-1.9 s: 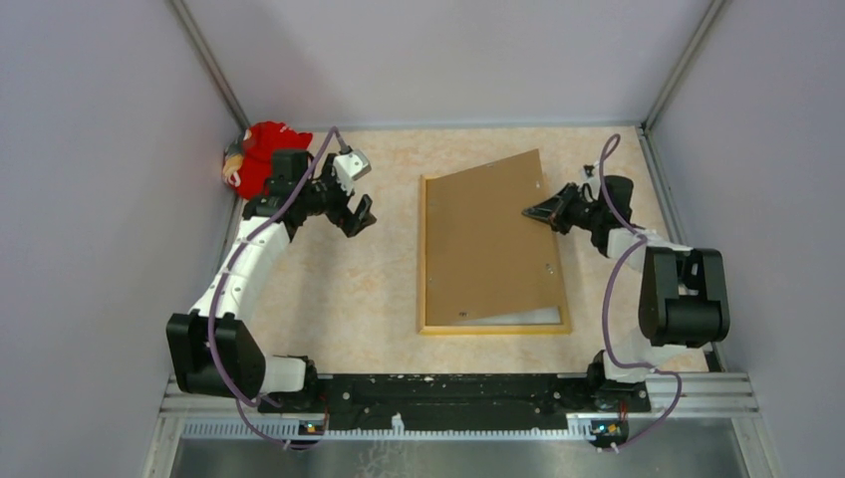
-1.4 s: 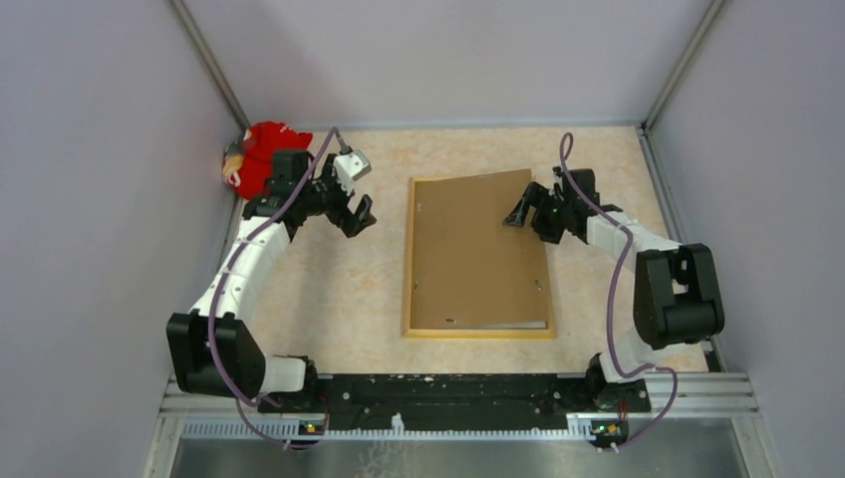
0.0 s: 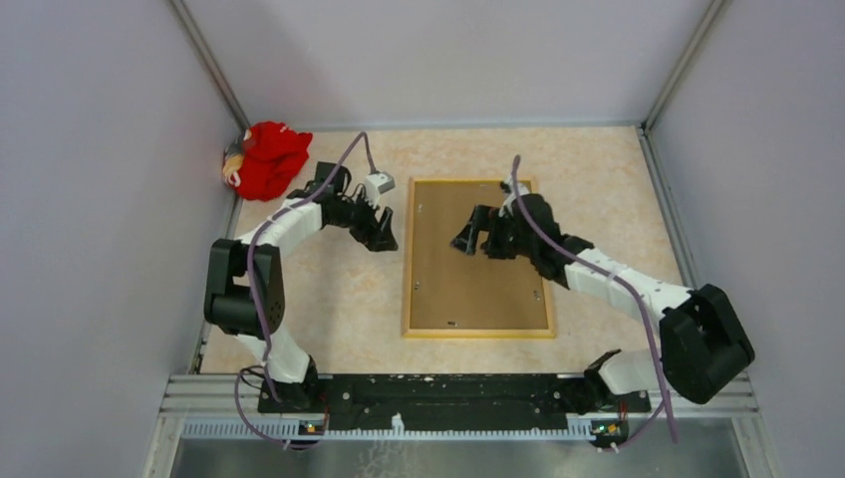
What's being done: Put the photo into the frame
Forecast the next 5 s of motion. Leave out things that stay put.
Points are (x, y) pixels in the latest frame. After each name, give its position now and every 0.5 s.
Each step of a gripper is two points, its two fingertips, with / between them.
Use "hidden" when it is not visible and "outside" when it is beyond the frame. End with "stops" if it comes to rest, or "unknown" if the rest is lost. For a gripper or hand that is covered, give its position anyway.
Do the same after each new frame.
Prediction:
robot's left gripper: (383, 233)/(397, 247) (398, 251)/(408, 256) (405, 258)/(410, 260) (406, 258)/(410, 260) (407, 259)/(410, 260) (407, 259)/(410, 260) (407, 259)/(409, 260) (407, 259)/(409, 260) (404, 211)/(413, 214) (408, 220)/(412, 220) (409, 219)/(410, 219)
robot's right gripper: (453, 241)/(480, 244) (417, 278)/(435, 278) (409, 286)/(424, 286) (406, 286)/(419, 287) (404, 284)/(416, 285) (402, 283)/(413, 284) (404, 281)/(416, 281) (408, 283)/(421, 283) (428, 227)/(443, 229) (421, 205)/(435, 206) (413, 203)/(425, 205)

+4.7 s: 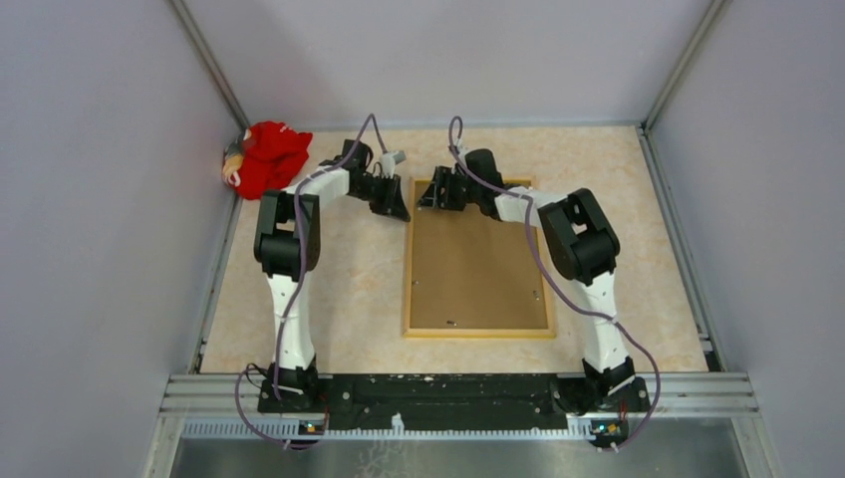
wooden picture frame: (478, 256) (478, 256) (478, 256) (478, 256) (478, 256) (478, 256) (479, 259) (479, 260) (479, 260) (475, 259) (446, 255)
brown backing board: (478, 256) (478, 256) (478, 256) (478, 256) (478, 256) (478, 256) (479, 259) (479, 260) (479, 260) (475, 259) (446, 255)
robot's left gripper: (409, 219)/(410, 219) (409, 219)/(410, 219) (410, 219)/(410, 219) (409, 219)/(409, 219) (409, 219)/(409, 219) (408, 220)/(408, 220) (408, 223)/(408, 223) (400, 220)/(400, 220) (391, 243)/(391, 243) (398, 270)/(398, 270) (398, 296)/(403, 305)
robot's right gripper: (418, 204)/(431, 206) (412, 204)/(423, 206) (410, 204)/(420, 207) (408, 206)/(417, 208) (408, 206)/(416, 208) (406, 208)/(413, 208) (407, 212)/(412, 211) (398, 211)/(416, 210) (536, 173)/(562, 191) (497, 173)/(520, 191) (403, 168)/(429, 174)

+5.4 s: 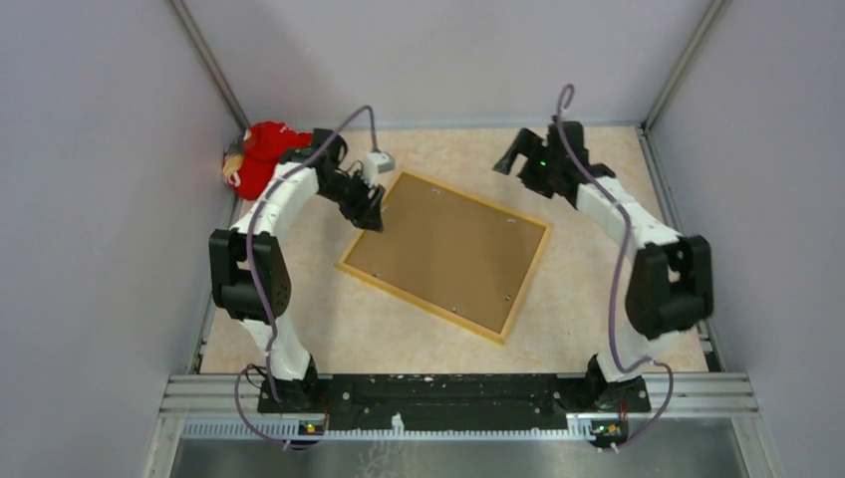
robot's left gripper: (374, 219)/(382, 229) (354, 217)/(355, 217) (362, 252)/(364, 254) (360, 247)/(365, 251) (370, 242)/(372, 242) (371, 243)/(371, 243) (371, 242)/(371, 242) (371, 242)/(371, 242) (371, 242)/(371, 242) (369, 243)/(369, 243) (360, 259)/(363, 260)
robot's right gripper: (494, 169)/(523, 184) (518, 242)/(548, 259) (521, 225)/(546, 245) (535, 203)/(562, 223) (434, 225)/(458, 234) (378, 243)/(397, 249) (369, 238)/(386, 245) (365, 239)/(382, 245) (362, 237)/(379, 244) (377, 228)/(401, 238) (536, 175)/(562, 197)

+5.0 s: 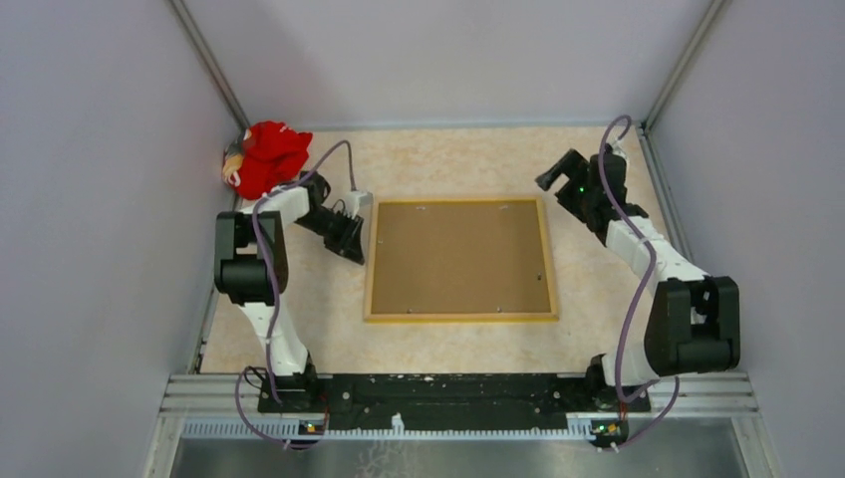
wooden picture frame: (461, 259) (465, 259) (456, 247) (449, 233) (449, 232) (454, 235) (465, 248) stops
brown backing board: (461, 259) (465, 259) (456, 247) (449, 233) (449, 232) (454, 235) (465, 248) stops
robot's left gripper: (361, 261)/(364, 262) (373, 276)/(375, 279) (395, 317)/(401, 323) (408, 278)/(413, 291) (352, 220)/(359, 222) (374, 248)/(375, 248) (386, 285)/(390, 286) (393, 252)/(398, 252) stops
robot's right gripper: (538, 180)/(564, 202) (521, 203)/(547, 222) (449, 158)/(476, 168) (454, 165)/(484, 173) (501, 219)/(533, 232) (503, 242)/(533, 257) (492, 240)/(522, 252) (416, 262)/(442, 266) (391, 266)/(414, 269) (386, 266)/(407, 270) (383, 264)/(404, 270)

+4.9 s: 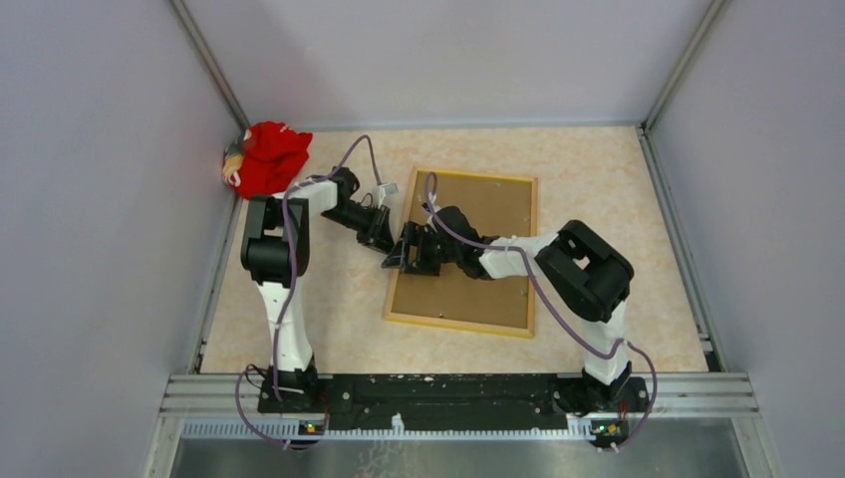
robot's left gripper: (397, 255)/(398, 255) (397, 255)/(398, 255) (394, 257)/(398, 257) (388, 245)/(393, 247) (399, 217)/(405, 218) (403, 218)/(406, 219) (404, 219)/(406, 219) (404, 219)/(406, 219) (403, 219)/(406, 219) (403, 220)/(405, 220) (390, 241)/(394, 242)
robot's right gripper: (383, 264)/(404, 270) (381, 263)/(402, 269) (386, 255)/(410, 261) (481, 192)/(505, 207) (442, 189)/(464, 201) (410, 183)/(429, 193) (398, 191)/(416, 199) (398, 190)/(416, 199) (396, 188)/(414, 198) (401, 190)/(422, 201) (515, 172)/(535, 191)

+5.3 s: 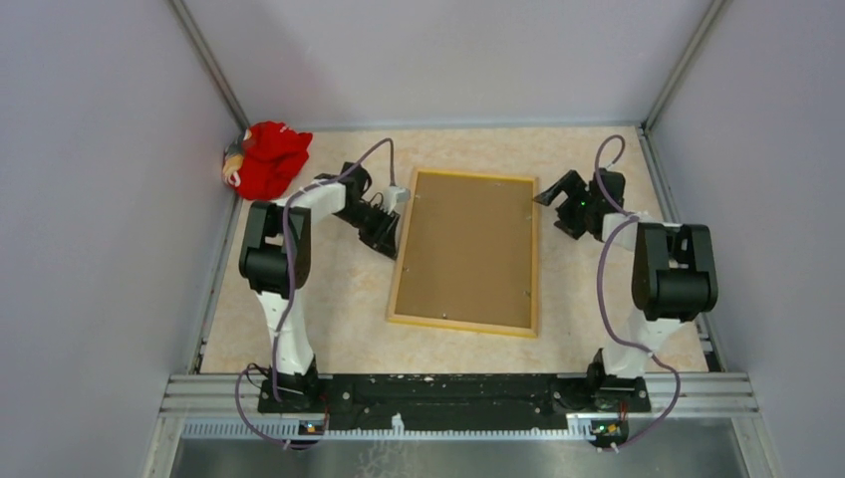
wooden picture frame: (469, 251) (461, 244) (453, 238) (453, 238) (461, 242) (480, 254) stops
brown backing board: (469, 251) (461, 244) (453, 238) (453, 238) (461, 242) (480, 254) stops
robot's left gripper: (392, 254)/(397, 258) (417, 295)/(421, 301) (424, 292)/(429, 305) (361, 197)/(369, 202) (371, 218)/(375, 218) (390, 274)/(393, 275) (385, 238)/(390, 237) stops
robot's right gripper: (535, 199)/(554, 222) (462, 165)/(486, 179) (433, 180)/(458, 191) (513, 184)/(539, 201) (525, 211)/(551, 229) (486, 212)/(513, 225) (409, 222)/(434, 228) (393, 225)/(416, 231) (385, 228)/(406, 235) (381, 230)/(401, 237) (378, 230)/(399, 236)

